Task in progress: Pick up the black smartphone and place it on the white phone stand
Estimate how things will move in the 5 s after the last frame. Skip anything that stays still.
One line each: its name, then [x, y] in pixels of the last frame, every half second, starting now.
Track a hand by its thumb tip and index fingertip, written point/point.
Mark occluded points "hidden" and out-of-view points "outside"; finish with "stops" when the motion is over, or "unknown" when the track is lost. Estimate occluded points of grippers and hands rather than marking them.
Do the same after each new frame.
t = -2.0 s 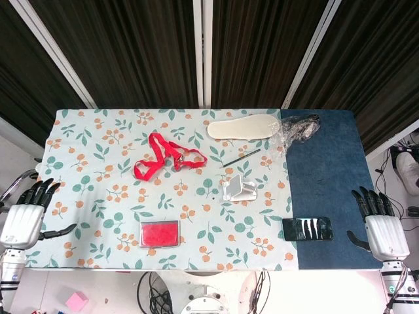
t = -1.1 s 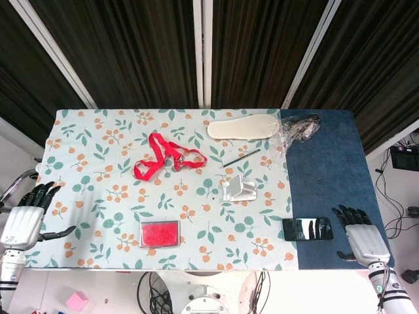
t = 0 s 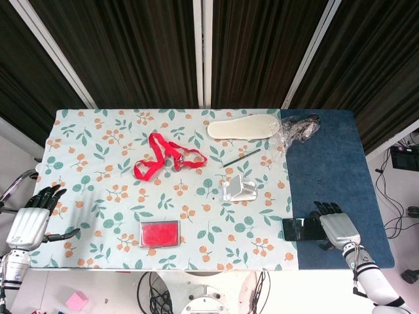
black smartphone: [308, 229] [308, 229] [308, 229] [304, 227] [304, 223] [308, 220] [308, 201] [297, 168] [270, 149] [250, 155] [243, 161]
left robot hand: [79, 230]/[66, 190] [77, 228]/[64, 189] [77, 228]/[64, 189] [76, 228]/[62, 189] [77, 229]/[63, 190] [77, 230]/[64, 192] [77, 230]/[63, 192] [75, 229]/[61, 192] [73, 228]/[58, 191] [73, 228]/[56, 192] [69, 230]/[54, 194]
right robot hand: [320, 245]/[314, 201] [322, 243]/[316, 200] [321, 243]/[314, 200] [318, 240]/[312, 200] [318, 236]/[309, 209] [320, 234]/[312, 206] [321, 216]/[314, 187] [313, 182]/[303, 151] [283, 160]/[268, 127] [261, 165]/[278, 141] [253, 175]/[261, 150]

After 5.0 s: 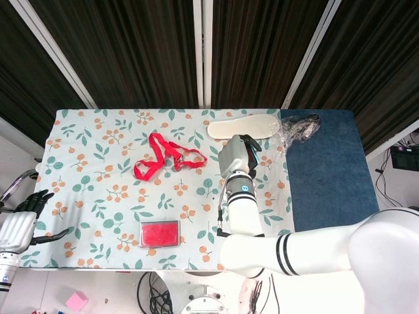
black smartphone: [243, 161] [239, 170] [238, 175] [238, 177] [236, 179] [234, 181] [232, 182] [232, 183] [232, 184] [233, 184] [235, 183]
right robot hand: [253, 175]/[261, 150] [250, 181]/[257, 159] [249, 186]/[256, 164] [249, 187]/[257, 167] [247, 189]/[253, 169] [244, 190]/[251, 171] [243, 190]/[248, 171] [242, 191]/[247, 172] [242, 192]/[247, 174] [244, 192]/[249, 173] [245, 192]/[250, 167]

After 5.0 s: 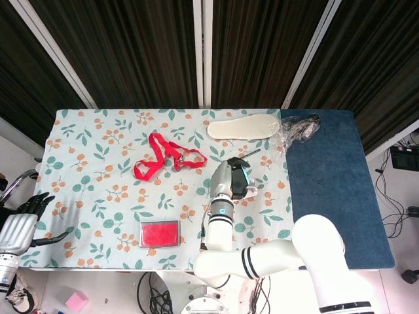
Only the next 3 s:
left robot hand: [68, 232]/[54, 196] [68, 233]/[55, 197] [69, 233]/[56, 197] [73, 233]/[60, 197] [76, 232]/[64, 196] [81, 228]/[69, 191] [82, 223]/[68, 184]
right robot hand: [245, 192]/[250, 167] [247, 193]/[238, 148] [248, 192]/[239, 144] [259, 178]/[252, 129] [293, 145]/[292, 105] [368, 159]/[364, 105] [365, 220]/[375, 178]

